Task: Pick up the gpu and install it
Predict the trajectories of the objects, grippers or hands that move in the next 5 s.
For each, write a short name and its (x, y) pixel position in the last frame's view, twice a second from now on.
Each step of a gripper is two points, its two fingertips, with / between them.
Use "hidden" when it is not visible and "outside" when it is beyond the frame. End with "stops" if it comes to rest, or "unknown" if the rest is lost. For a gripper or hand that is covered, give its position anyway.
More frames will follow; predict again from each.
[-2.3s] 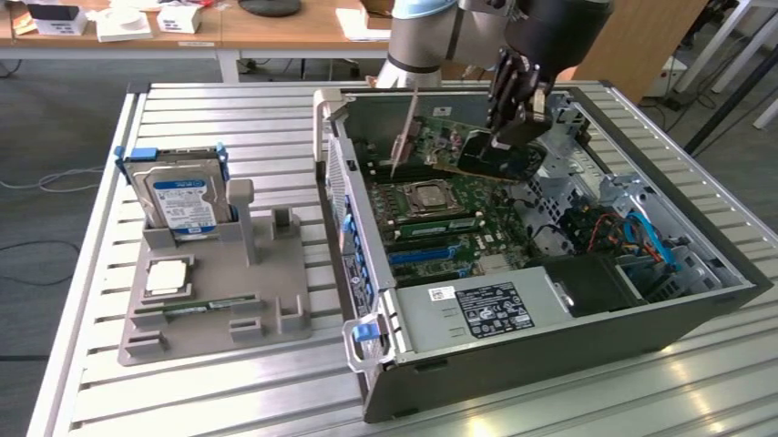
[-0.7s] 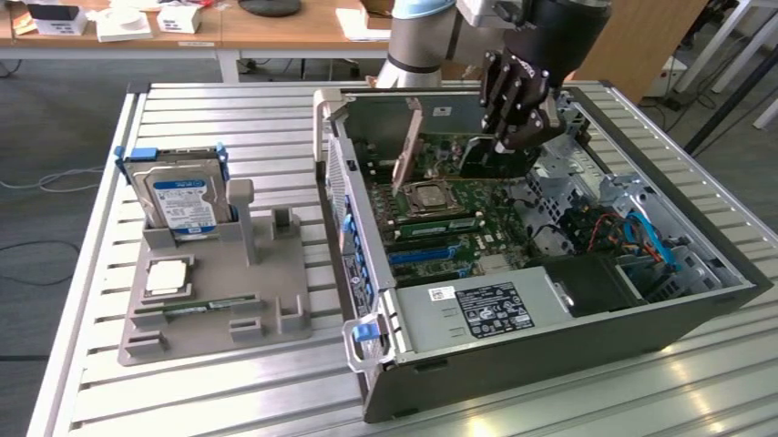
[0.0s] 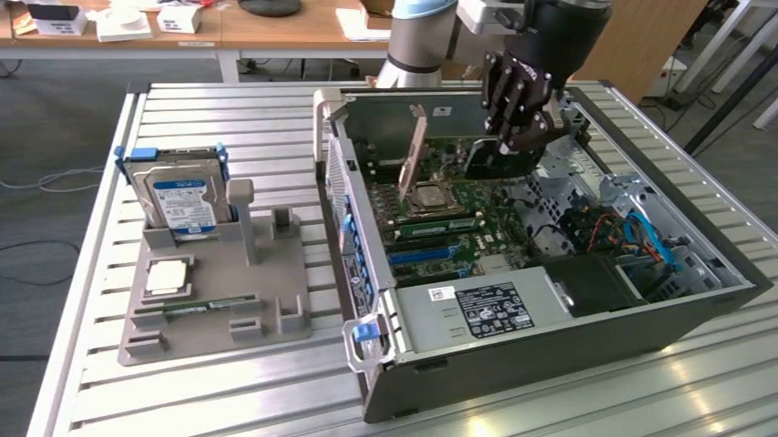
green graphics card with black heatsink: (472, 158) (472, 159) (472, 162) (470, 167) (468, 172) (466, 177) (463, 183) (461, 189) (460, 194) (458, 198) (456, 202)
black robot gripper: (507, 154)/(507, 147) (508, 155)/(508, 148) (507, 157)/(507, 150) (505, 162)/(504, 155) (502, 167)/(501, 160) (500, 172)/(498, 165) (497, 178)/(495, 171) (493, 185)/(492, 177) (491, 189)/(490, 182) (490, 194)/(488, 186) (488, 197)/(486, 190)

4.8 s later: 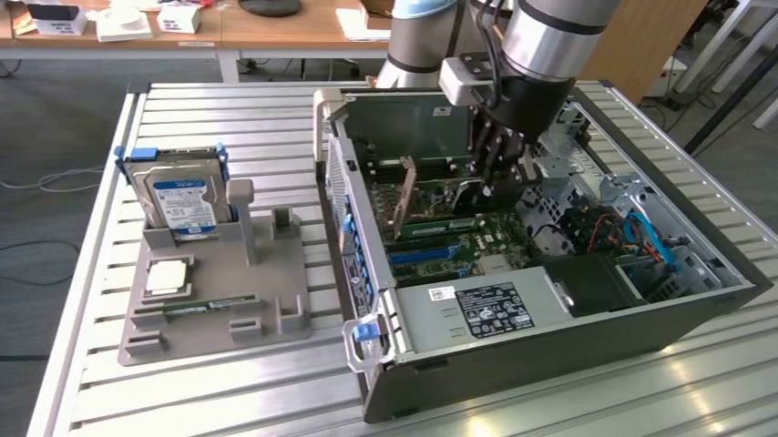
green graphics card with black heatsink: (457, 200) (455, 204) (453, 208) (452, 212) (451, 215) (449, 217) (446, 218) (443, 220) (439, 222) (436, 223) (433, 225)
black robot gripper: (489, 195)/(487, 188) (486, 200)/(485, 192) (484, 204)/(482, 197) (481, 209)/(480, 202) (480, 212)/(478, 204) (477, 213)/(476, 206) (474, 215)/(473, 208) (470, 217)/(469, 210) (466, 219)/(465, 212) (462, 222)/(460, 214) (458, 224)/(457, 216)

